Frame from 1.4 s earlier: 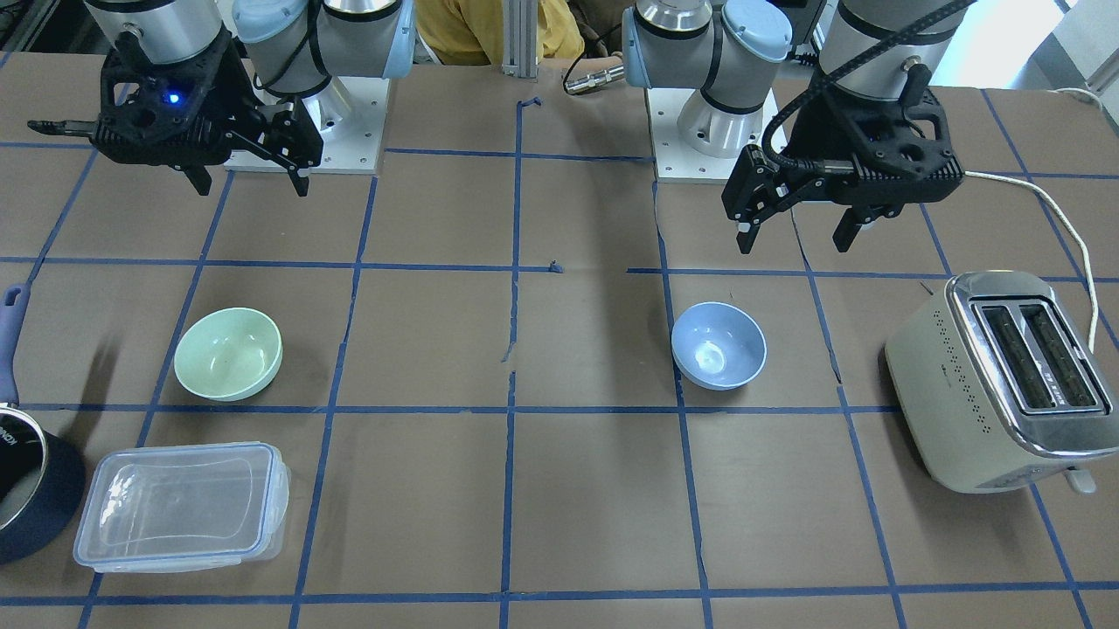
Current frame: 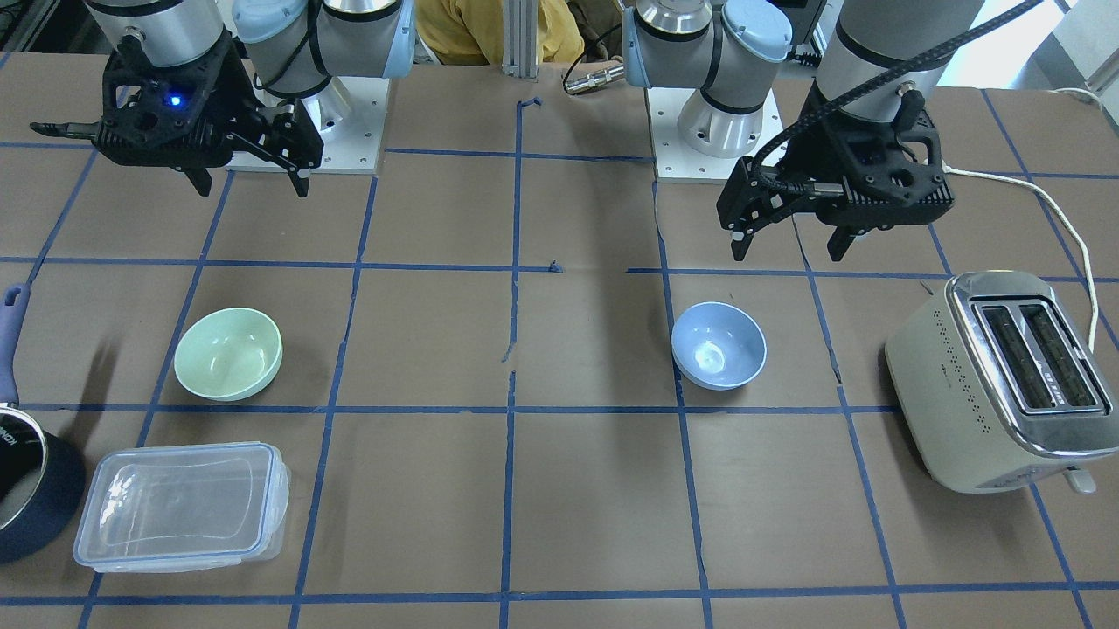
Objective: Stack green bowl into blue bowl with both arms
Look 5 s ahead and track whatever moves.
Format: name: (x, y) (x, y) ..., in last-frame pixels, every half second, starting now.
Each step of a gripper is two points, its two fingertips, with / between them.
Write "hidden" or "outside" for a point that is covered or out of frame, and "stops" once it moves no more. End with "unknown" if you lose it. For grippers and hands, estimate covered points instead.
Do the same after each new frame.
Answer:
blue bowl: (719, 346) (719, 346) (719, 346) (719, 346) (719, 346) (719, 346) (719, 346) (719, 346) (719, 346) (710, 351) (633, 348)
robot's left gripper: (833, 250)/(744, 253) (831, 249)/(743, 251) (831, 248)/(742, 251) (827, 248)/(739, 250) (825, 247)/(738, 249) (830, 254)/(744, 253) (859, 289)/(787, 287) (822, 320)/(762, 321) (790, 343)/(739, 342) (759, 353)/(751, 353) (693, 348)/(690, 348)
robot's right gripper: (303, 192)/(213, 192) (303, 192)/(214, 192) (303, 192)/(213, 191) (302, 191)/(213, 190) (302, 191)/(213, 190) (302, 191)/(213, 190) (292, 205)/(203, 203) (247, 291)/(169, 281) (271, 360)/(198, 353) (300, 375)/(230, 374) (303, 381)/(244, 381)

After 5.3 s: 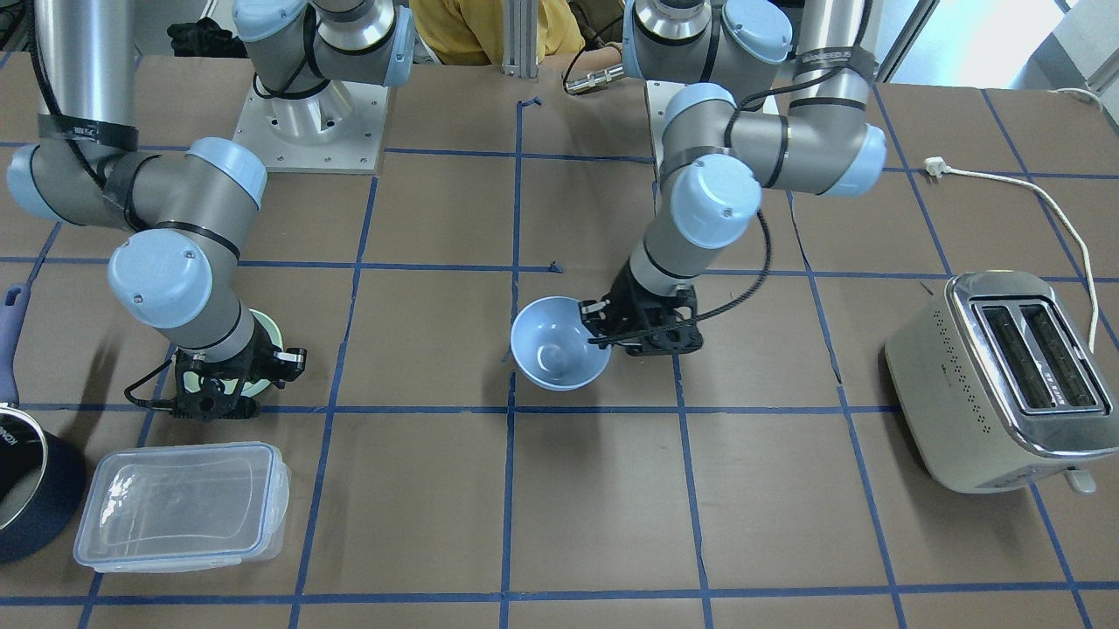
green bowl: (227, 353) (210, 364) (194, 374) (221, 372) (267, 365) (344, 352) (433, 336) (489, 329) (498, 333) (507, 337) (507, 337)
blue bowl: (559, 342) (537, 342) (514, 342) stops
robot's left gripper: (608, 339)/(605, 339) (549, 328)/(547, 328) (558, 329)/(550, 329) (630, 325)/(575, 330) (775, 272)/(695, 270) (817, 248)/(731, 248) (807, 248)/(722, 246) stops
robot's right gripper: (284, 382)/(263, 382) (264, 380)/(260, 380) (249, 375)/(245, 375) (248, 376)/(245, 376) (306, 372)/(302, 372) (435, 344)/(432, 343) (515, 336)/(511, 335) (540, 343)/(537, 342) (550, 348)/(531, 342) (548, 360)/(482, 341) (424, 345)/(345, 328)

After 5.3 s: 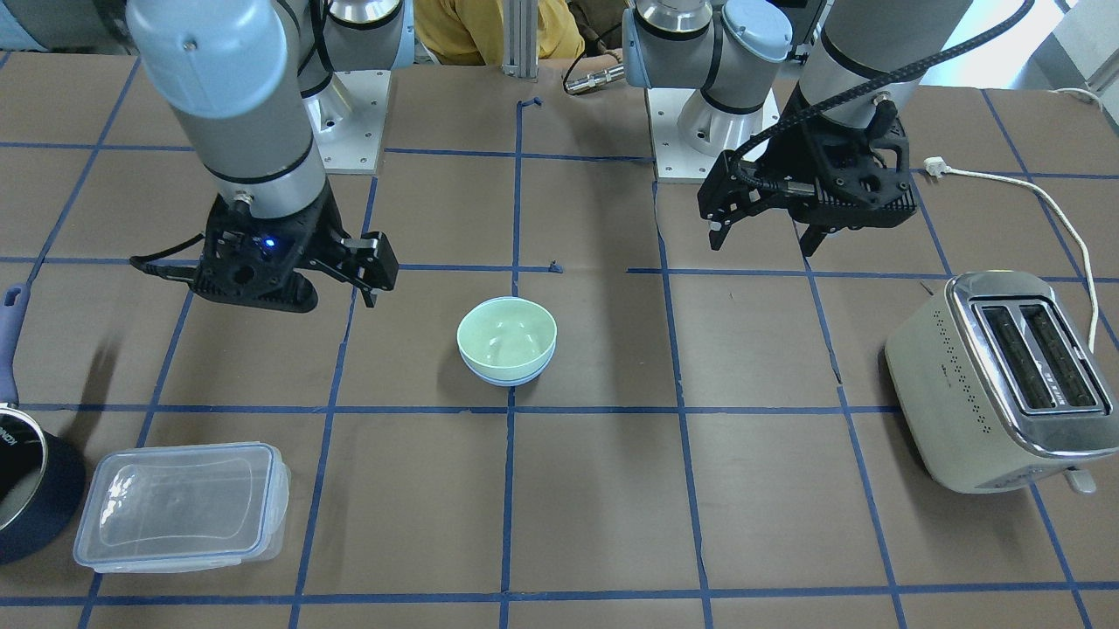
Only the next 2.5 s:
robot's right gripper: (372, 302)/(287, 291) (313, 234)/(226, 227) (309, 197)/(221, 190) (314, 183)/(228, 177) stops

